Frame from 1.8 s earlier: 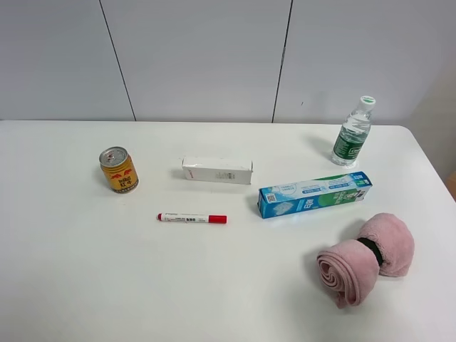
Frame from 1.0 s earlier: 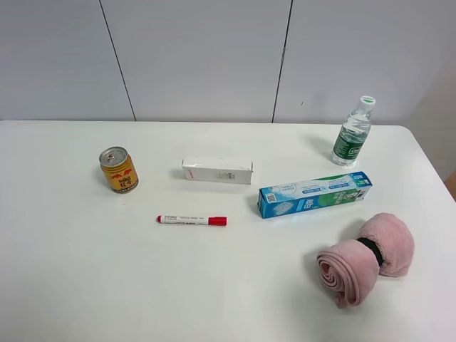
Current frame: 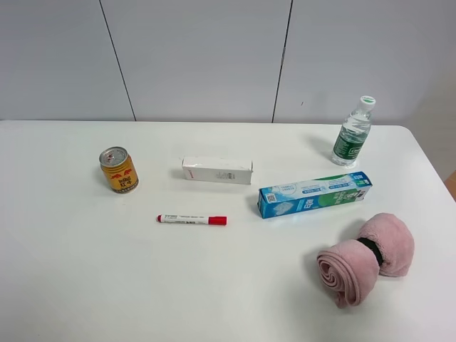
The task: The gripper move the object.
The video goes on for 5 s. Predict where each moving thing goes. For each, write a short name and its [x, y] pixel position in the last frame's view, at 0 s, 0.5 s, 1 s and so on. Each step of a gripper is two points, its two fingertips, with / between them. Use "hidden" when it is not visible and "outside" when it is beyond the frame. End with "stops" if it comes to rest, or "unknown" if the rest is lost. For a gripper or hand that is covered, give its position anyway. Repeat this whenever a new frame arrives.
blue and green toothpaste box: [314, 194] [314, 194] [314, 194] [314, 194] [314, 194] [314, 194] [314, 194] [314, 194] [314, 194] [313, 192] [320, 170]
black robot gripper: outside outside outside [176, 123]/[180, 116] [259, 146]/[262, 141] [303, 171]/[302, 164] [316, 194]/[310, 181] [316, 211]/[305, 188] [311, 215]/[302, 191] [304, 209]/[299, 191] [313, 186]/[304, 168]

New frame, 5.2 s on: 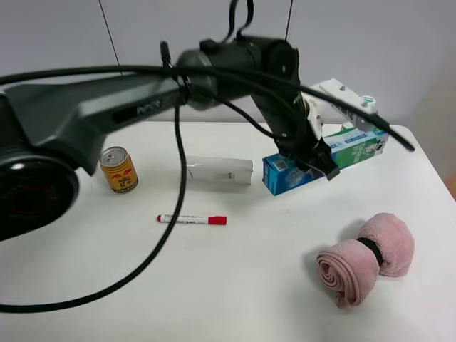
blue and green toothpaste box: [324, 159] [198, 51] [51, 68] [46, 152] [66, 195] [77, 222] [78, 236] [81, 239] [84, 242] stops
black robot gripper: [318, 175]/[308, 156] [209, 62]/[183, 51] [69, 72]/[34, 71] [62, 154]/[34, 158] [77, 192]/[54, 203] [89, 218]/[68, 232] [97, 230]/[69, 251] [108, 230]/[69, 260] [118, 228]/[70, 266] [101, 156]/[78, 167] outside

